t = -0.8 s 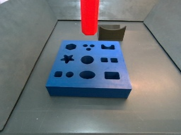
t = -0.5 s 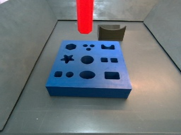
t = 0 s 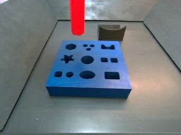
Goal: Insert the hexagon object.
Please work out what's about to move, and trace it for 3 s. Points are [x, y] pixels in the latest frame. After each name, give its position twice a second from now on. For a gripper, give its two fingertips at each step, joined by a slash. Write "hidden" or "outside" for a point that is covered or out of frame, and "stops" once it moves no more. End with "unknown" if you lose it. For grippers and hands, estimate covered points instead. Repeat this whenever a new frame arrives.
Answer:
red hexagonal peg: [77, 6] [71, 12] [70, 17] [68, 23] [66, 26] [64, 30] [64, 37]
robot gripper: outside outside [61, 2]/[76, 5] [61, 10]/[73, 13] [59, 14]/[70, 17] [58, 19]/[68, 23] [59, 26]/[69, 30]

